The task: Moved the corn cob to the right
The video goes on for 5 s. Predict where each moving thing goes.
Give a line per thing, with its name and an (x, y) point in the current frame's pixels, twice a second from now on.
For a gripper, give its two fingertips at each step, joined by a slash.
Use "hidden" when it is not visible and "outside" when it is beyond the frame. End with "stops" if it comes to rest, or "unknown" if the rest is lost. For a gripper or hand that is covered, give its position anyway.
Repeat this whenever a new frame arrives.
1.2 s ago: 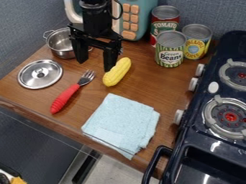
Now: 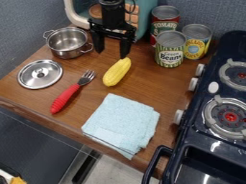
yellow corn cob: (117, 72) (117, 72) (114, 72) (110, 72) (108, 72) (108, 72) (105, 71) (106, 71) (114, 67) (123, 64) (131, 60)
black robot gripper: (99, 53)/(123, 58) (115, 63)/(139, 68) (114, 64)/(138, 69) (109, 63)/(133, 67) (103, 64)/(126, 69) (97, 68)/(119, 75) (99, 69)/(116, 75) (100, 69)/(117, 75) (109, 65)/(126, 71) (117, 60)/(135, 68) (126, 56)/(145, 64)

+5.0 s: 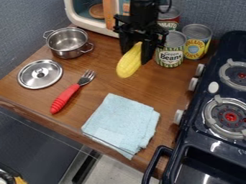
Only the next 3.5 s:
yellow corn cob: (131, 60) (138, 59) (132, 64) (129, 76) (128, 77) (126, 79) stops
black robot gripper: (126, 56)/(145, 64) (132, 56)/(151, 63) (127, 61)/(145, 68) (124, 73)/(141, 81) (120, 74)/(140, 82) (117, 75)/(139, 83) (107, 66)/(130, 74) (95, 54)/(120, 62)

